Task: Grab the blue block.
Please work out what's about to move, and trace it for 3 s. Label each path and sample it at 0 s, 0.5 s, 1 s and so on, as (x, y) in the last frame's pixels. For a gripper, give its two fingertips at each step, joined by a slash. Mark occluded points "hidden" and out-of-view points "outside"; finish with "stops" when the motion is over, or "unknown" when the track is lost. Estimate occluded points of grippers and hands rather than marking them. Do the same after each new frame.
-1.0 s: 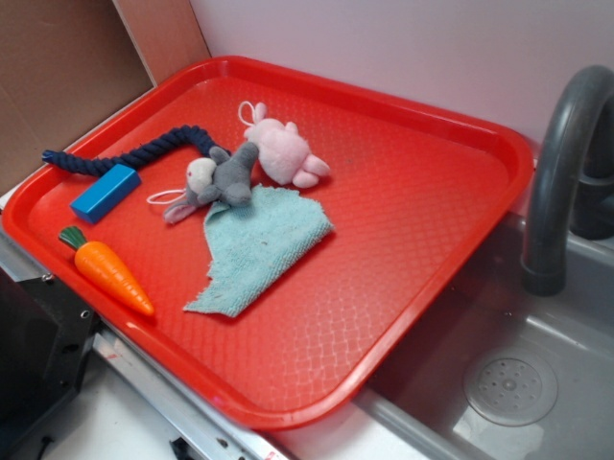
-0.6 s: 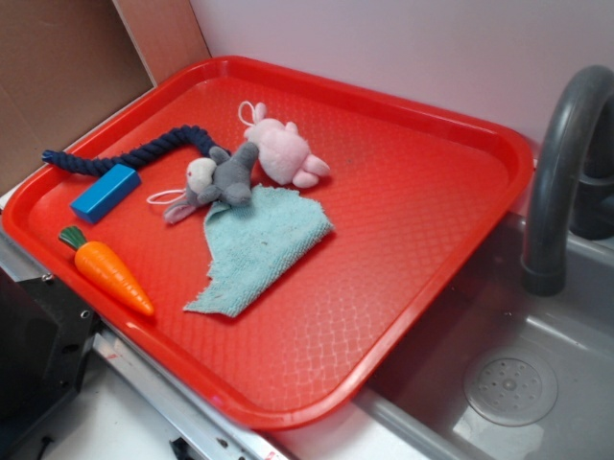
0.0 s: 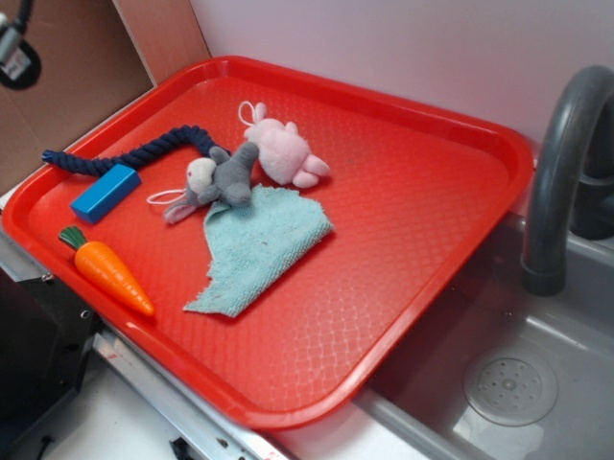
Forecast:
blue block: (106, 194) (106, 194) (106, 194) (106, 194) (103, 193) (95, 179) (89, 81)
robot's right gripper: outside/(32, 43) (10, 102)/(62, 115) (69, 157)/(118, 172) (89, 173)/(136, 188) (99, 171)/(134, 180) (100, 172)/(133, 179) (95, 60)/(131, 61)

